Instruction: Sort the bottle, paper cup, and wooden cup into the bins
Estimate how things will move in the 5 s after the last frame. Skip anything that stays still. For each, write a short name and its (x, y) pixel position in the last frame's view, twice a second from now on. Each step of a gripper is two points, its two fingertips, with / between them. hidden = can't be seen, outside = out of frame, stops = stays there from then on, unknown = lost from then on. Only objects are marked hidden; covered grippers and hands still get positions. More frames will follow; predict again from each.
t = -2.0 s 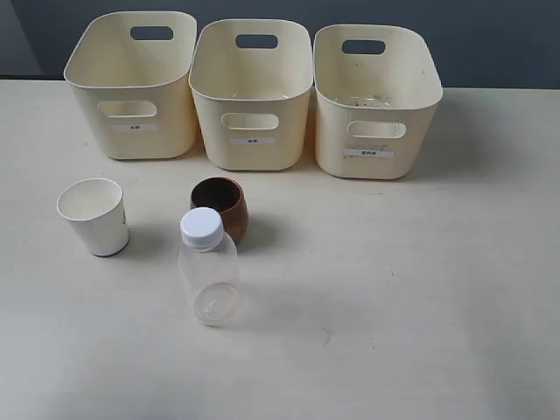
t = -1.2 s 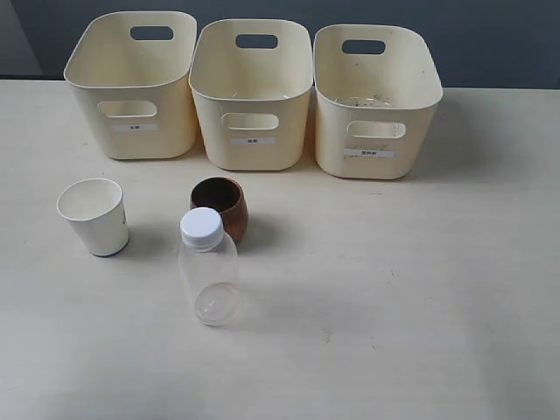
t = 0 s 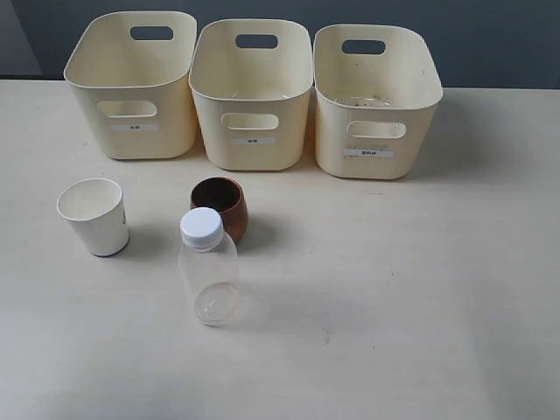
black robot gripper: outside outside outside outside outside (330, 108)/(340, 59) (280, 175)/(290, 125) (229, 244)/(240, 190) (206, 257)/(211, 208) (183, 269)/(182, 227) (169, 279)/(165, 241)

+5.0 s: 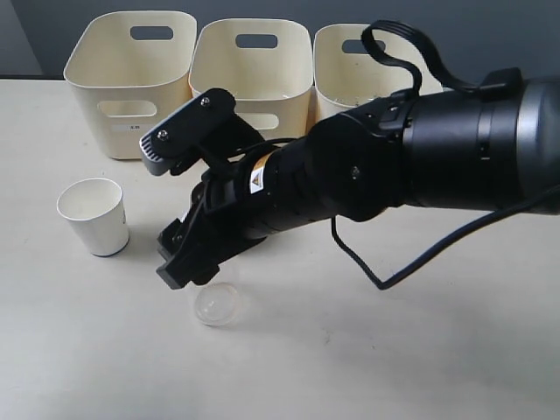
clear plastic bottle with white cap: (209, 268) (209, 268) (209, 268) (210, 266) (211, 265) (201, 232) (195, 157) (235, 98) (314, 41) (372, 9) (387, 11)
black robot gripper: (169, 279)/(165, 241) (170, 280)/(172, 236) (172, 284)/(182, 232) (174, 285)/(183, 231) (176, 285)/(184, 230) (172, 258)/(175, 211) (194, 199)/(178, 134) (238, 147)/(219, 77) (318, 66)/(308, 23) (375, 21)/(369, 2) (375, 15)/(383, 5)

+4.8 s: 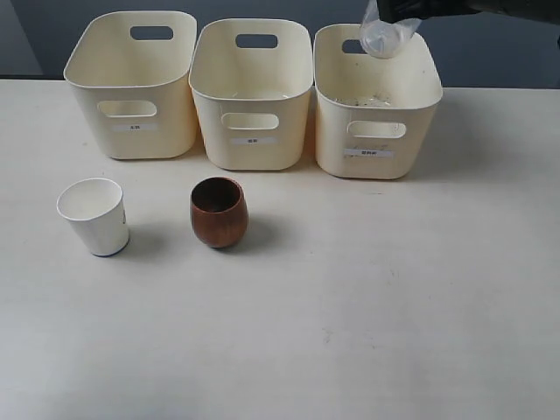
clear plastic bottle with white cap: (394, 7) (378, 18) (388, 68) (385, 94) (386, 98) (386, 98) (386, 98) (387, 98) (392, 99) stops
black robot gripper: (387, 16)/(385, 2) (357, 14)/(381, 10) (359, 55)/(388, 60) (353, 86)/(383, 89) (353, 89)/(385, 94) (353, 89)/(385, 94) (353, 89)/(385, 94) (353, 89)/(382, 96) (356, 77)/(383, 86) (365, 58)/(393, 68) (379, 31)/(413, 45)

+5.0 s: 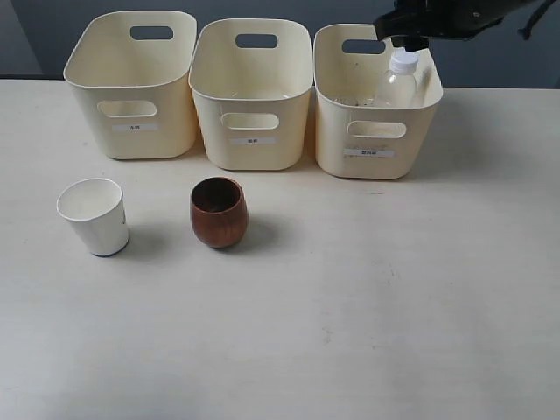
brown wooden cup: (219, 213) (219, 213) (219, 213) (219, 213) (219, 213) (219, 213) (219, 213) (219, 213) (224, 213) (229, 211) (227, 205)
black robot gripper: (379, 31)/(413, 45) (384, 40)/(423, 55) (364, 93)/(404, 87) (298, 148)/(325, 130) (232, 204)/(245, 173) (166, 259)/(165, 216) (182, 249)/(182, 209) (186, 245)/(187, 207) (193, 264)/(193, 228) (194, 267)/(203, 228) (191, 263)/(203, 221)

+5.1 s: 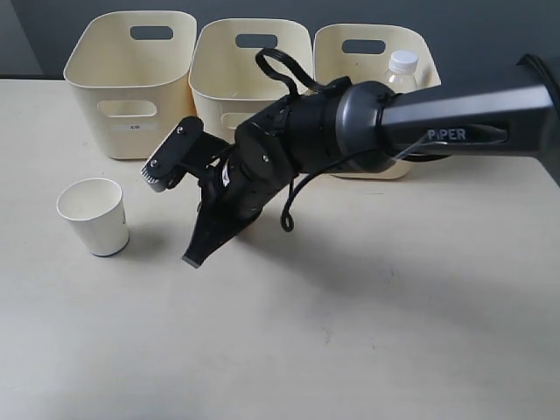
brown wooden cup: (227, 203) (190, 149) hidden hidden hidden hidden hidden hidden (151, 69) (148, 70) (141, 71)
black robot gripper: (190, 262)/(202, 219) (154, 221)/(166, 162) (64, 89)/(87, 31) (42, 24)/(74, 3) (78, 81)/(102, 45) (102, 112)/(122, 69) (106, 108)/(124, 66) (99, 93)/(117, 52) (61, 65)/(95, 35) (21, 81)/(76, 63) (23, 137)/(77, 110)

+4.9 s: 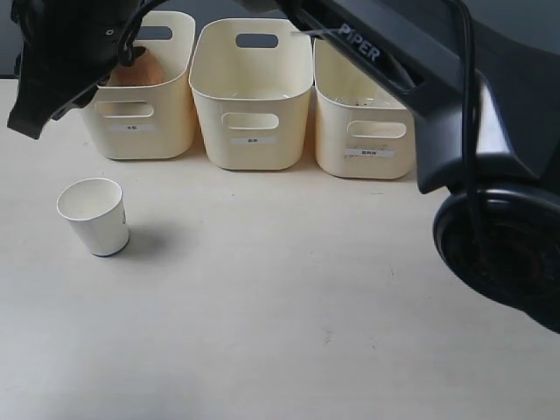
black robot gripper: (24, 129)/(79, 102) (20, 169)/(69, 143) (28, 211)/(70, 186) (82, 261)/(114, 233) (108, 265)/(133, 235) (109, 255)/(128, 222) (114, 256)/(129, 222) (118, 258)/(125, 221) (121, 260)/(124, 220) (99, 206)/(103, 163) (99, 146)/(105, 105)

